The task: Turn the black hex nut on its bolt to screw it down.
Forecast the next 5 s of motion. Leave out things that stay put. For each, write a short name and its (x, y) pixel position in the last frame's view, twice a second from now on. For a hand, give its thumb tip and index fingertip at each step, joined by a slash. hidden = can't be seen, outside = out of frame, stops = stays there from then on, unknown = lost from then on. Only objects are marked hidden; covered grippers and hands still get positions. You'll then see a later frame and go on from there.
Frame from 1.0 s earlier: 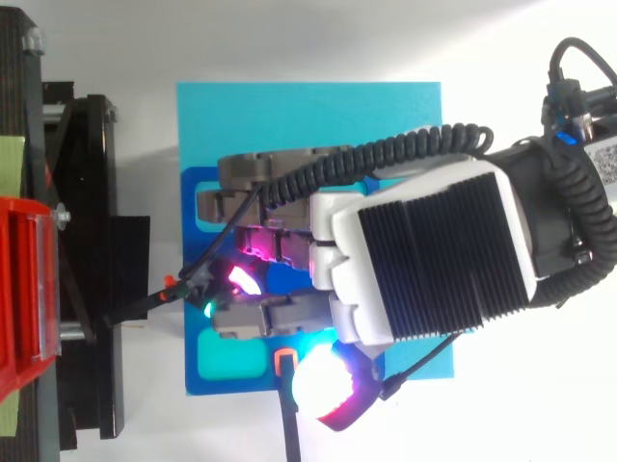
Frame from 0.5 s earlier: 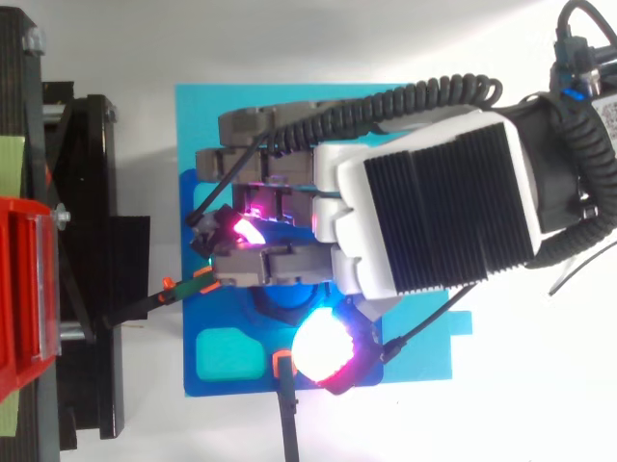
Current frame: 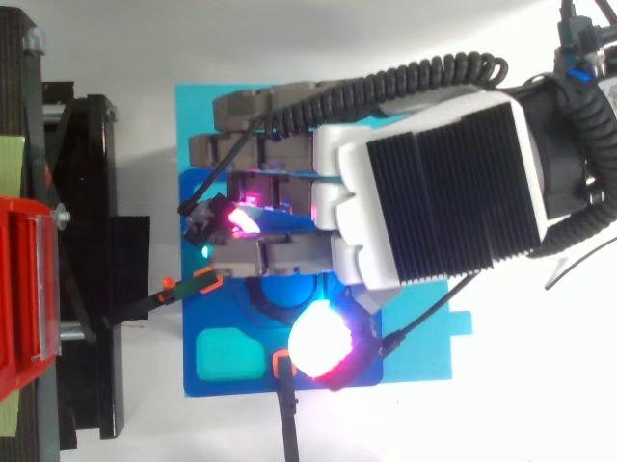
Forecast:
five-fingered robot hand: (310, 354)/(226, 244) (318, 379)/(221, 288) (321, 390)/(219, 321) (310, 356)/(224, 317) (310, 348)/(223, 310) (314, 345)/(222, 303) (312, 348)/(222, 298) (317, 347)/(225, 292) (342, 350)/(240, 270) (391, 342)/(278, 238) (518, 308)/(391, 184)

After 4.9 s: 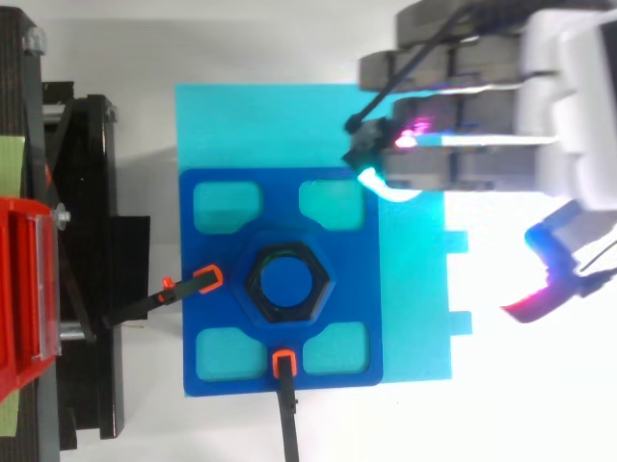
five-fingered robot hand: (505, 302)/(378, 179) (567, 332)/(441, 201) (615, 375)/(487, 240) (615, 454)/(471, 325) (615, 459)/(472, 328) (615, 457)/(465, 326) (615, 457)/(457, 326) stops

